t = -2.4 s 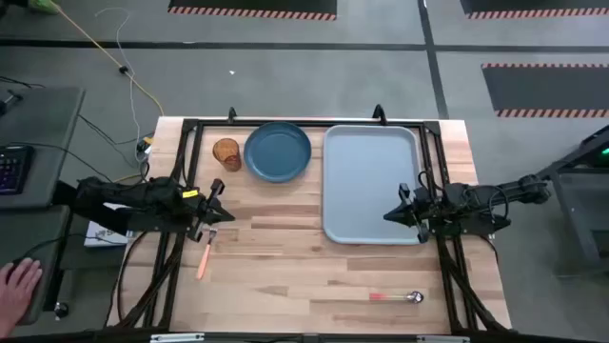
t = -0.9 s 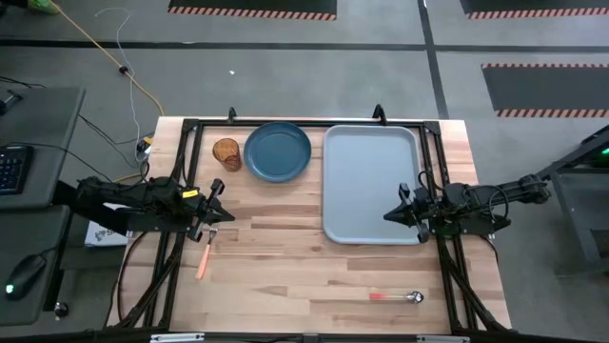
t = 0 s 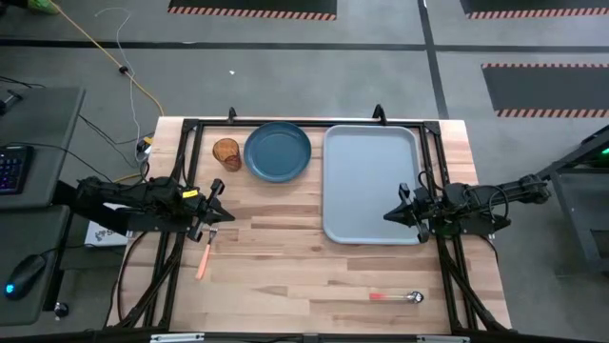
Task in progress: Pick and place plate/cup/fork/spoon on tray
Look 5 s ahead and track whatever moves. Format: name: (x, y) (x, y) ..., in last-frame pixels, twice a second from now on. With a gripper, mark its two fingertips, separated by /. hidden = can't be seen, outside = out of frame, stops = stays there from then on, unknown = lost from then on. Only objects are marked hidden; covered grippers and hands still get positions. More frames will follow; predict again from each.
teal plate: (277, 152) (277, 152) (277, 152) (277, 152) (277, 152) (277, 152) (280, 148) (288, 141) (296, 133) (320, 124) (352, 156)
robot's left gripper: (235, 220)/(234, 220) (235, 220)/(234, 220) (235, 220)/(234, 220) (234, 200)/(234, 200) (195, 153)/(195, 153) (274, 143)/(275, 143) (276, 166)/(284, 173) (279, 174)/(285, 184) (286, 174)/(287, 175) (328, 141)/(328, 141) (356, 187)/(356, 187)

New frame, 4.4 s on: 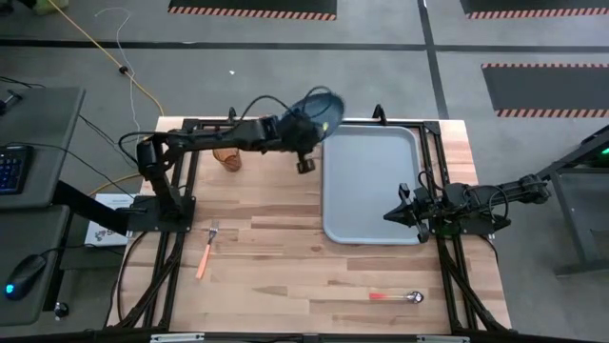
teal plate: (313, 118) (345, 149) (373, 178) (372, 181) stops
robot's left gripper: (318, 143)/(318, 144) (353, 178)/(353, 178) (362, 205)/(362, 205) (365, 204)/(364, 206) (361, 199)/(359, 210) (351, 195)/(350, 208) (330, 163)/(332, 174) (283, 152)/(286, 159) (243, 148)/(248, 156) (240, 148)/(245, 157) (239, 155)/(247, 162)
robot's right gripper: (384, 218)/(384, 218) (384, 218)/(384, 218) (384, 218)/(384, 218) (384, 218)/(384, 218) (384, 218)/(384, 218) (384, 218)/(384, 218) (384, 218)/(384, 218) (383, 213)/(383, 213) (422, 156)/(422, 156) (367, 143)/(367, 143) (356, 156)/(363, 154)

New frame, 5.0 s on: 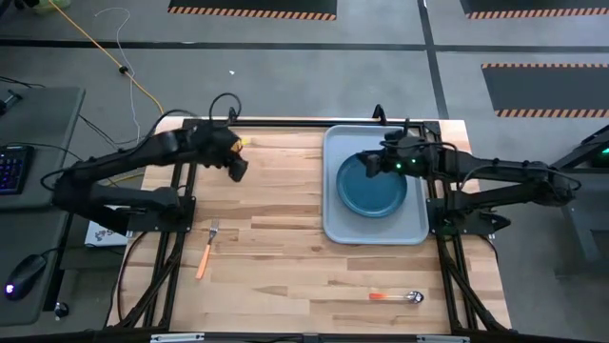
amber cup: (227, 154) (227, 154) (227, 154) (256, 139) (302, 121) (333, 136) (336, 142) (339, 143) stops
robot's left gripper: (239, 155)/(247, 162) (221, 153)/(231, 160) (226, 158)/(235, 164) (258, 149)/(259, 149) (312, 120)/(312, 120) (337, 142)/(337, 142) (336, 145)/(337, 147) (340, 142)/(342, 146) (340, 139)/(344, 148) (341, 134)/(344, 143) (326, 96)/(331, 103)
robot's right gripper: (356, 156)/(363, 154) (359, 164)/(368, 160) (358, 169)/(367, 163) (360, 167)/(368, 162) (357, 157)/(362, 151) (356, 153)/(361, 148) (356, 152)/(362, 146) stops

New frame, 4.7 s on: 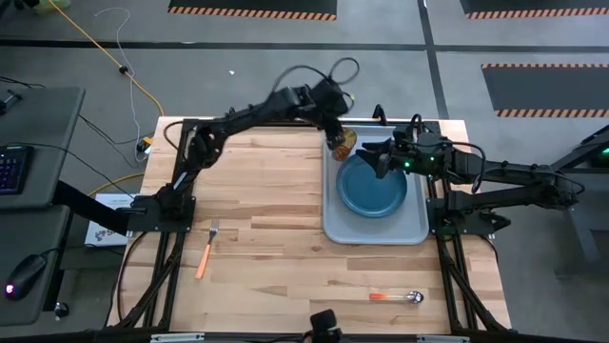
robot's left gripper: (338, 122)/(342, 131) (320, 88)/(324, 96) (300, 127)/(303, 135) (251, 132)/(250, 142) (252, 140)/(250, 150) stops
robot's right gripper: (356, 151)/(362, 146) (356, 148)/(361, 141) (355, 152)/(359, 145) (355, 151)/(358, 145) (356, 154)/(356, 147) (385, 252)/(389, 244) (404, 299)/(410, 289) (402, 301)/(409, 287) (414, 304)/(419, 290) (415, 302)/(418, 292) (417, 297)/(419, 290)

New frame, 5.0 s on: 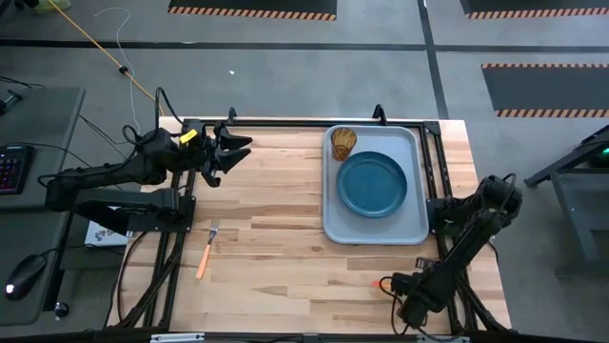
orange-handled spoon: (400, 286) (361, 277) (323, 267) (292, 260) (292, 260) (292, 260) (292, 260) (292, 260) (292, 260) (292, 260) (282, 241)
robot's left gripper: (253, 140)/(251, 149) (255, 137)/(254, 145) (284, 168)/(283, 180) (274, 177)/(273, 189) (272, 180)/(271, 190) (275, 207)/(275, 216) (281, 249)/(284, 259) (284, 255)/(291, 263) (284, 260)/(290, 269) (282, 262)/(283, 263) (272, 244)/(272, 244)
robot's right gripper: (417, 297)/(419, 290) (383, 266)/(385, 260) (358, 237)/(358, 236) (351, 228)/(351, 228) (345, 227)/(345, 226) (342, 226)/(342, 226) (376, 249)/(376, 249) (379, 254)/(379, 253) (377, 249)/(377, 249) (375, 246)/(376, 246) (366, 245)/(367, 244)

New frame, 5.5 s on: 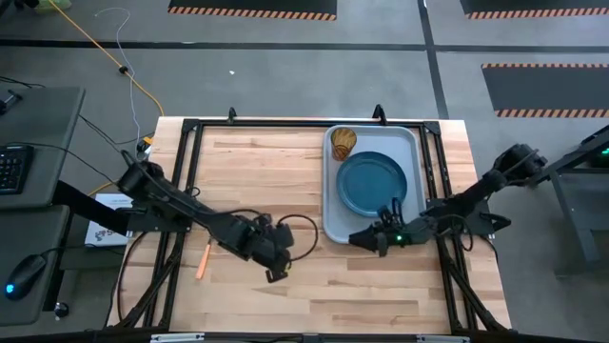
orange-handled spoon: hidden hidden (298, 254) (310, 250) (317, 248) (318, 249) (332, 254) (362, 234) (369, 226) stops
robot's left gripper: (284, 247)/(284, 247) (297, 259)/(297, 259) (303, 255)/(303, 255) (306, 255)/(306, 255) (307, 254)/(307, 254) (307, 254)/(307, 254) (310, 232)/(310, 236) (303, 188)/(306, 196) (303, 177)/(305, 185) stops
robot's right gripper: (349, 241)/(349, 238) (337, 246)/(338, 235) (339, 251)/(338, 240) (334, 251)/(334, 241) (334, 248)/(333, 243) (333, 244)/(333, 243) (345, 250)/(345, 250) (383, 235)/(383, 235) (382, 228)/(382, 228) (383, 225)/(383, 225) (385, 224)/(389, 223)

